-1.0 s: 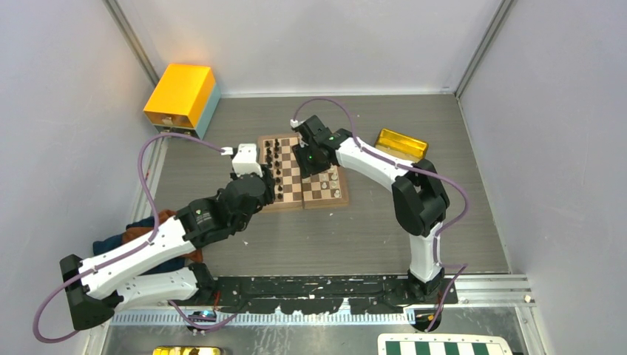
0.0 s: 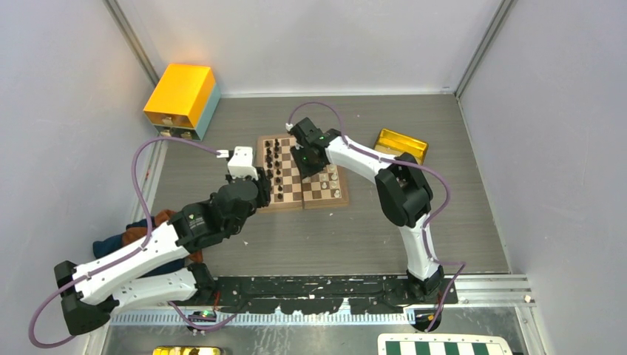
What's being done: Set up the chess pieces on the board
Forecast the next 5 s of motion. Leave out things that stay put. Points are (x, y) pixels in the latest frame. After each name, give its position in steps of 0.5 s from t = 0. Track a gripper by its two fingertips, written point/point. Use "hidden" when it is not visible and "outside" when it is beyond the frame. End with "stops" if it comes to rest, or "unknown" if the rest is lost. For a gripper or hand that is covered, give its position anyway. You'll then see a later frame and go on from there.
left gripper: (251, 171)/(263, 168) (250, 171)/(262, 168) (250, 171)/(262, 168) (252, 171)/(264, 168) (253, 172)/(265, 169) (253, 172)/(265, 169) (253, 172)/(265, 169) (253, 172)/(265, 169) (247, 169)/(262, 166) (222, 160)/(250, 155) (198, 151)/(238, 145)
right gripper: (302, 177)/(311, 175) (307, 177)/(316, 174) (316, 183)/(324, 180) (323, 193)/(332, 190) (324, 196)/(333, 194) (324, 196)/(333, 193) (325, 194)/(333, 191) (324, 195)/(333, 192) (328, 188)/(344, 185) (352, 154)/(385, 154) (375, 123)/(423, 126)

